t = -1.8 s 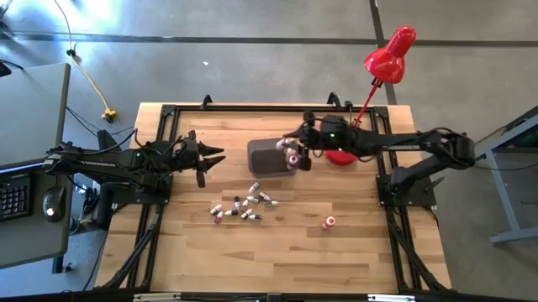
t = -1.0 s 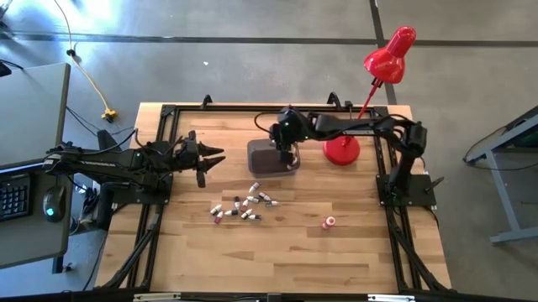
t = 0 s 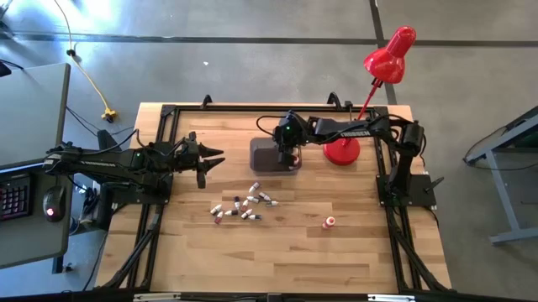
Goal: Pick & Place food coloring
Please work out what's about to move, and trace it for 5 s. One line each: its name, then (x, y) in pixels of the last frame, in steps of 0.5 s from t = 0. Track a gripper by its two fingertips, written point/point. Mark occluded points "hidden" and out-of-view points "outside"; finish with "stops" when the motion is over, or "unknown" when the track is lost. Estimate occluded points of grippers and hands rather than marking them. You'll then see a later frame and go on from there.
red food coloring bottle: (329, 222) (329, 222) (329, 222) (329, 222) hidden (329, 223) (328, 223) (326, 220) (325, 218) (323, 215) (317, 206)
robot's right gripper: (275, 147)/(276, 142) (275, 147)/(276, 138) (282, 148)/(282, 139) (314, 205)/(310, 197) (324, 232)/(320, 225) (327, 229)/(322, 217) (331, 229)/(326, 218) (328, 222)/(325, 213) (328, 221)/(323, 211) (326, 218)/(323, 209) (321, 210)/(319, 203)

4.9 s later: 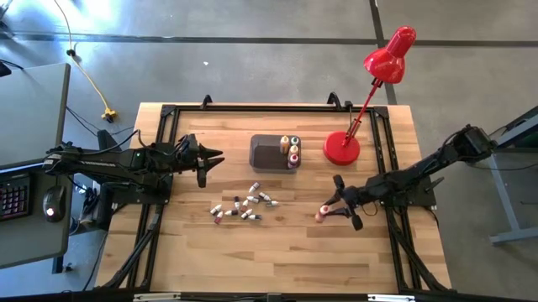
red food coloring bottle: (322, 213) (296, 177) (288, 164) (285, 157) (282, 150) stops
robot's left gripper: (223, 153)/(225, 158) (223, 153)/(225, 158) (223, 153)/(225, 158) (223, 154)/(225, 159) (223, 154)/(225, 159) (223, 154)/(225, 159) (223, 154)/(225, 159) (227, 154)/(229, 159) (246, 151)/(249, 157) (269, 145)/(273, 153) (278, 146)/(281, 155)
robot's right gripper: (324, 215)/(322, 208) (300, 183)/(300, 175) (275, 154)/(276, 148) (276, 151)/(277, 145) (281, 153)/(282, 147) stops

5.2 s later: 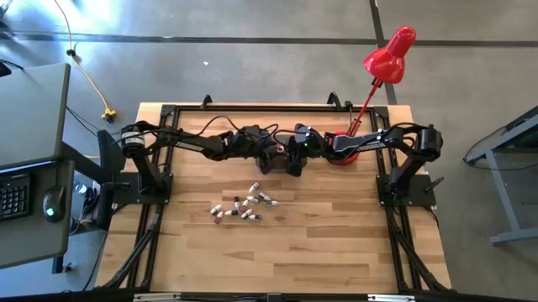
robot's left gripper: (278, 146)/(281, 155) (278, 148)/(281, 157) (279, 147)/(281, 156) (270, 146)/(271, 155) (272, 153)/(272, 162) (268, 156)/(269, 165) (268, 158)/(269, 166) (268, 159)/(270, 167) (266, 159)/(268, 167) (266, 161)/(267, 166) (267, 157)/(267, 162)
robot's right gripper: (279, 155)/(280, 149) (279, 159)/(280, 148) (281, 158)/(283, 148) (284, 162)/(285, 150) (290, 167)/(290, 155) (291, 167)/(291, 155) (290, 167)/(291, 155) (290, 169)/(291, 158) (291, 171)/(291, 160) stops

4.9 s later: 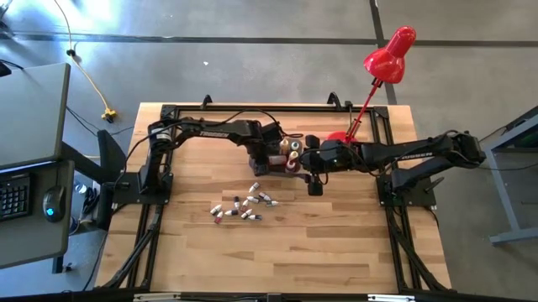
red food coloring bottle: (276, 160) (272, 152) hidden hidden hidden hidden hidden (278, 185) (293, 207) (298, 213) (299, 215)
robot's left gripper: (265, 159)/(266, 164) (259, 149)/(260, 155) (257, 147)/(254, 152) (261, 149)/(258, 154) (256, 144)/(254, 150) (251, 153)/(250, 159) (257, 172)/(254, 177) (264, 176)/(262, 180) (285, 198)/(283, 202) (292, 201)/(289, 204) (294, 202)/(291, 204)
robot's right gripper: (290, 175)/(290, 163) (290, 175)/(290, 163) (284, 170)/(284, 159) (279, 165)/(282, 154) (289, 166)/(292, 154) (301, 189)/(301, 177) (313, 189)/(314, 177) (315, 191)/(317, 179) (305, 205)/(305, 193) (303, 211)/(302, 201) (299, 217)/(297, 208)

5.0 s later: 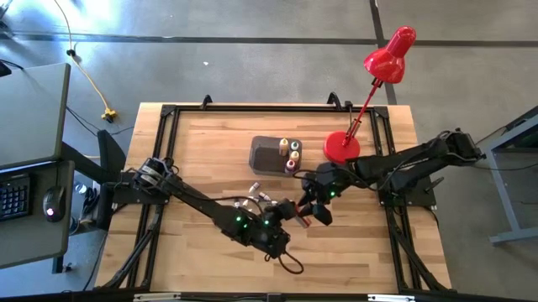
red food coloring bottle: (299, 216) (300, 212) (300, 211) (300, 207) (297, 197) (293, 177) (289, 170) (288, 170) (288, 170) (283, 172) (282, 172)
robot's left gripper: (295, 202)/(291, 204) (297, 198)/(293, 199) (296, 196)/(293, 198) (297, 193)/(292, 198) (287, 181)/(288, 190) (264, 168)/(270, 177) (219, 136)/(231, 145) (258, 160)/(264, 172) (275, 163)/(279, 176) (281, 159)/(284, 173) (285, 160)/(288, 174)
robot's right gripper: (299, 217)/(297, 207) (297, 216)/(295, 207) (296, 214)/(294, 205) (298, 213)/(297, 205) (291, 197)/(292, 189) (289, 181)/(290, 173) (285, 174)/(286, 165) (284, 175)/(285, 166) (284, 175)/(285, 166) (280, 179)/(281, 170) (280, 180)/(280, 171)

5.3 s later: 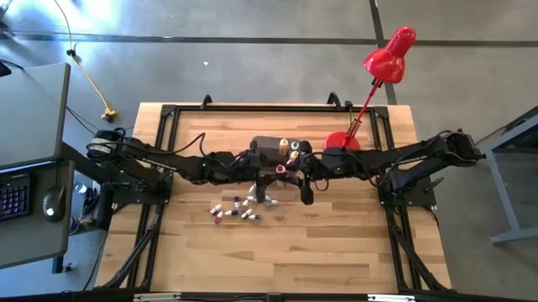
red food coloring bottle: (282, 172) (282, 172) (279, 168) (278, 156) (278, 148) (280, 152) (281, 156) stops
robot's left gripper: (286, 164)/(288, 173) (286, 165)/(288, 172) (284, 163)/(286, 170) (275, 148)/(279, 153) (280, 142)/(284, 146) (283, 145)/(287, 149) (284, 150)/(290, 158) (287, 145)/(294, 153) (279, 138)/(288, 147) (266, 141)/(275, 147) (271, 145)/(280, 151)
robot's right gripper: (279, 180)/(279, 171) (279, 179)/(280, 169) (285, 177)/(286, 166) (289, 182)/(291, 171) (290, 184)/(291, 172) (290, 184)/(291, 173) (291, 185)/(292, 173) (291, 185)/(292, 173) stops

